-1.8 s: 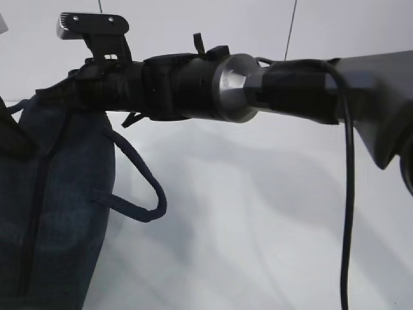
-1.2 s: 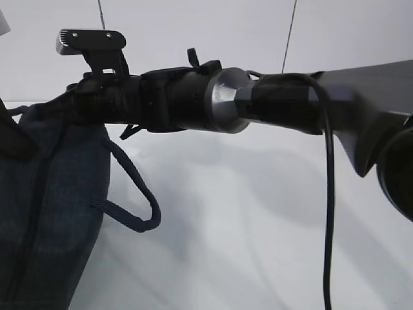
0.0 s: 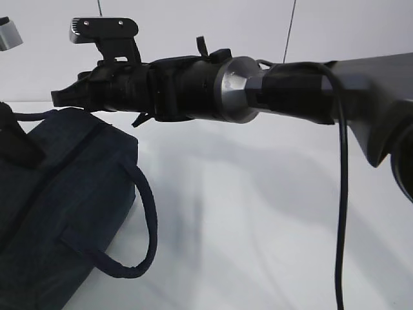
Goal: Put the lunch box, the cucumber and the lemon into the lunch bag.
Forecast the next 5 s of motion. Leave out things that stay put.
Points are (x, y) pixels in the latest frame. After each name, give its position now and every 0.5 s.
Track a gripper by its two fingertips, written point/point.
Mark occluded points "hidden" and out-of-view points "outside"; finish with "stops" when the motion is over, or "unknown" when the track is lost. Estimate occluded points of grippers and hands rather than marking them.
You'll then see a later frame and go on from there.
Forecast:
robot's left gripper: (53, 161)/(53, 161) (42, 165)/(42, 165) (43, 169)/(43, 169) (47, 176)/(47, 176) (47, 176)/(47, 176) (47, 176)/(47, 176) (42, 176)/(53, 176) (40, 176)/(55, 175) (36, 186)/(50, 185) (4, 131)/(21, 132) (43, 110)/(62, 109)
robot's right gripper: (73, 93)/(84, 91) (73, 78)/(98, 74) (67, 45)/(91, 38) (78, 36)/(100, 30) (110, 43)/(132, 35) (147, 72)/(171, 71) (150, 80)/(176, 80) (182, 159)/(202, 153) (254, 206)/(271, 196) (278, 182)/(294, 171) (283, 205)/(299, 192)

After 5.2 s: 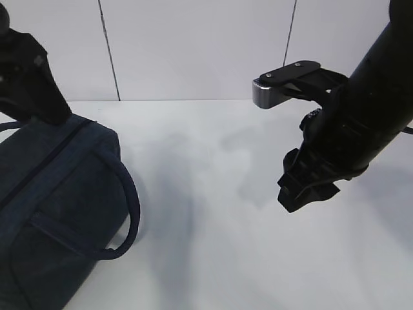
navy lunch bag: (51, 209) (51, 209) (52, 208) (57, 207) (70, 207) (83, 204) (95, 210) (102, 217) stops
robot's left gripper: (56, 126)/(83, 128) (75, 159)/(103, 164) (82, 178)/(110, 184) (88, 187)/(95, 189) (109, 195)/(109, 195) (106, 186)/(106, 186) (112, 188)/(112, 189) (127, 208)/(128, 208) stops
robot's right gripper: (284, 206)/(299, 193) (284, 206)/(299, 193) (288, 206)/(303, 193) (289, 205)/(304, 192) (289, 204)/(304, 191) (288, 202)/(304, 189) (263, 166)/(280, 156) (219, 152)/(237, 150) (208, 153)/(225, 160) (183, 133)/(197, 149) (185, 130)/(197, 148)

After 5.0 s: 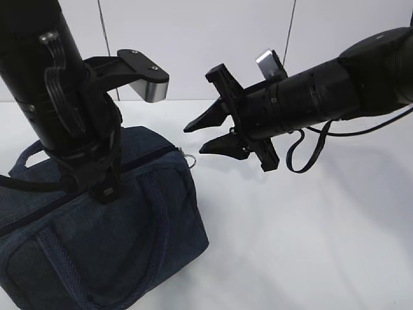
robot's right gripper: (186, 131)/(198, 149) (191, 139)/(200, 160) (181, 140)/(189, 161) (184, 142)/(191, 163) (179, 144)/(184, 166) (178, 148)/(184, 169) (179, 151)/(183, 165) (182, 155)/(184, 161) (188, 160)/(188, 160) (192, 162)/(192, 163) (195, 150)/(200, 168)

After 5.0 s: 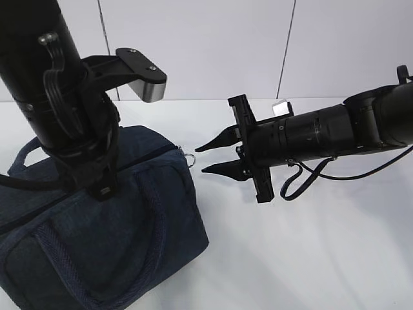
robot's left gripper: (123, 205)/(123, 205) (123, 205)/(123, 205) (123, 205)/(123, 205) (123, 205)/(123, 205) (123, 205)/(123, 205) (123, 205)/(123, 205) (123, 205)/(123, 205) (123, 203)/(124, 204) (138, 150)/(147, 160) (158, 169)/(171, 183) (165, 187)/(178, 203)
robot's right gripper: (196, 151)/(201, 168) (186, 142)/(190, 161) (181, 145)/(185, 164) (180, 145)/(185, 164) (171, 141)/(176, 160) (171, 143)/(175, 160) (173, 150)/(174, 153) (176, 154)/(176, 155) (182, 158)/(182, 158) stops

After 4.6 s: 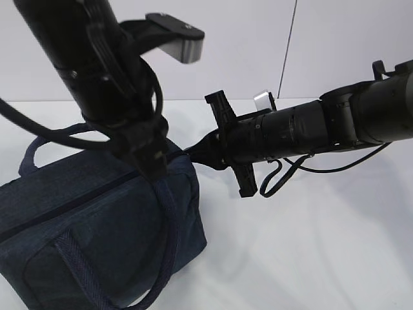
navy lunch bag: (102, 219) (101, 219) (101, 218) (101, 218) (101, 216) (101, 215) (101, 215) (102, 215) (103, 213) (109, 210) (118, 203)
robot's left gripper: (161, 175)/(174, 190) (166, 194)/(179, 209) (167, 199)/(168, 201) (165, 187)/(166, 189) (162, 183)/(163, 184) (160, 181)/(161, 183) (159, 180)/(160, 182) (160, 181)/(161, 183) (160, 181)/(161, 183) (168, 188)/(169, 190) (165, 184)/(165, 185)
robot's right gripper: (182, 156)/(183, 156) (183, 156)/(183, 156) (183, 157)/(184, 158) (185, 171)/(185, 171) (187, 176)/(187, 177) (187, 177)/(187, 177) (187, 177)/(187, 178) (184, 167)/(191, 183) (214, 133)/(219, 148) (223, 118)/(226, 132) (222, 124)/(226, 136)

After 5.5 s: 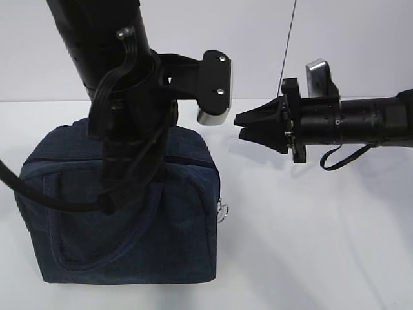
navy lunch bag: (120, 204) (120, 207) (120, 210) stops
robot's left gripper: (172, 190)/(171, 192) (187, 184)/(187, 216) (171, 159)/(184, 179) (146, 137)/(170, 145) outside/(23, 73) outside outside stops
robot's right gripper: (236, 121)/(240, 133) (250, 102)/(254, 112) (289, 93)/(297, 96) (388, 87)/(402, 86) outside outside outside stops

